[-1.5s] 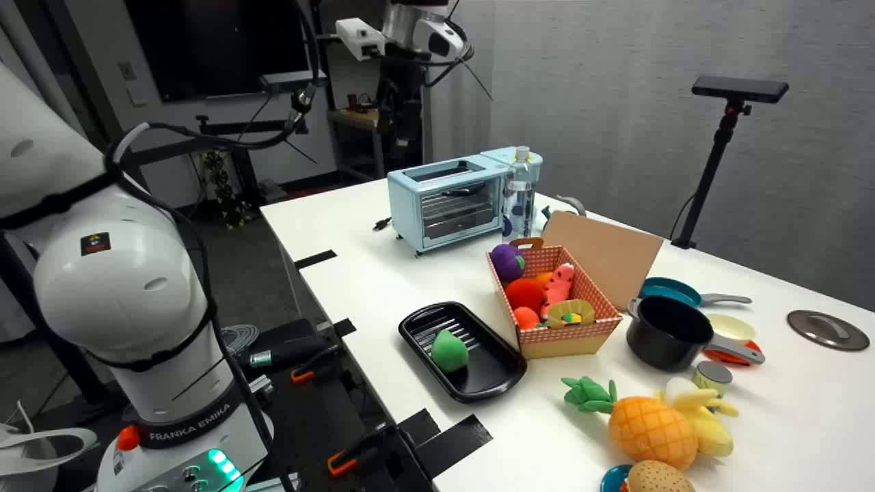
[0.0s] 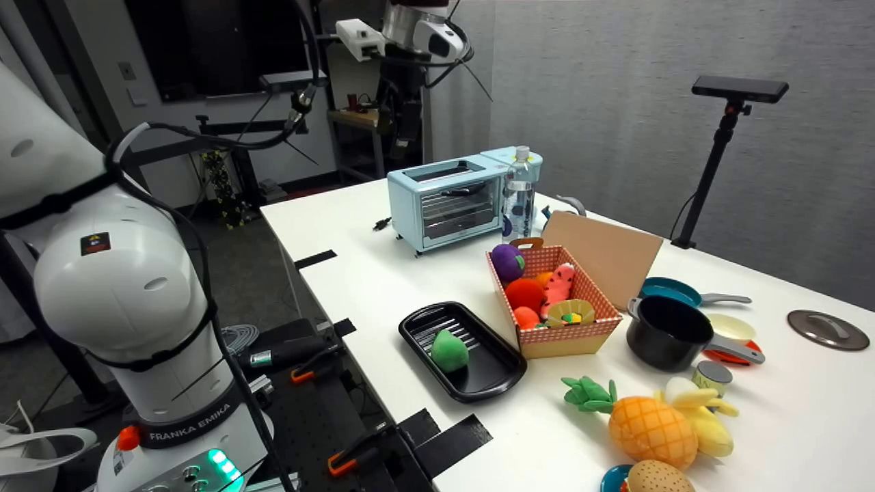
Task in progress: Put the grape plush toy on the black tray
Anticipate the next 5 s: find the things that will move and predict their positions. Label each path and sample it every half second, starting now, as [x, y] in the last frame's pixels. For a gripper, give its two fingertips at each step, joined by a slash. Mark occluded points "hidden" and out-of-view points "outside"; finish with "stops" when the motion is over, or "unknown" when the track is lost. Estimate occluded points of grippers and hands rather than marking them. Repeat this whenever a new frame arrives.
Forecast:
gripper: [397, 157]/[383, 135] [398, 159]/[384, 138] [420, 159]/[403, 142] [456, 170]/[434, 157] [482, 192]/[459, 181] [499, 200]/[476, 189] [516, 203]/[493, 191] [527, 221]/[505, 209] [529, 240]/[507, 227] [526, 255]/[504, 241] [520, 267]/[503, 255]

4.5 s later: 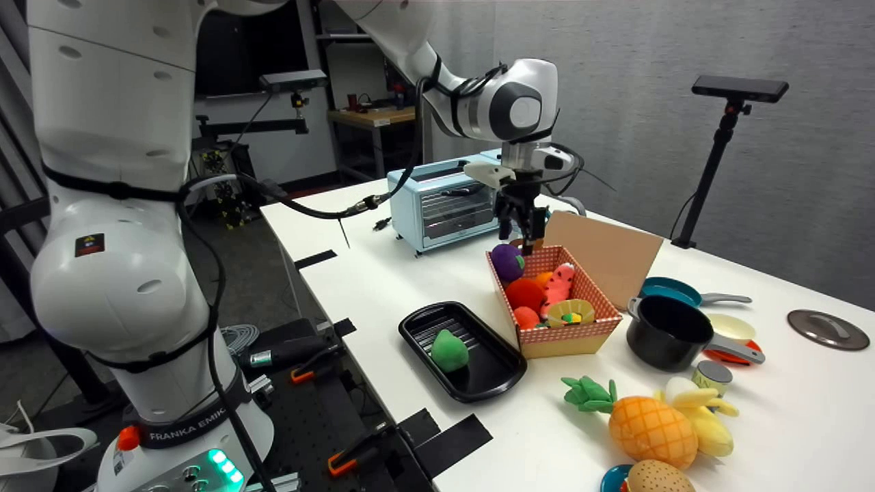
purple grape plush toy: [507, 262] [509, 264] [500, 252] [492, 239] [483, 225] [469, 240] [455, 254] [457, 268] [459, 282] [448, 301] [436, 321]
gripper: [526, 254]/[505, 240] [520, 267]/[503, 255] [515, 264]/[508, 259] [506, 252]/[501, 249] [487, 223]/[481, 220] [470, 232]/[464, 229] [460, 252]/[455, 249] [463, 268]/[457, 265] [467, 275]/[451, 266] stops

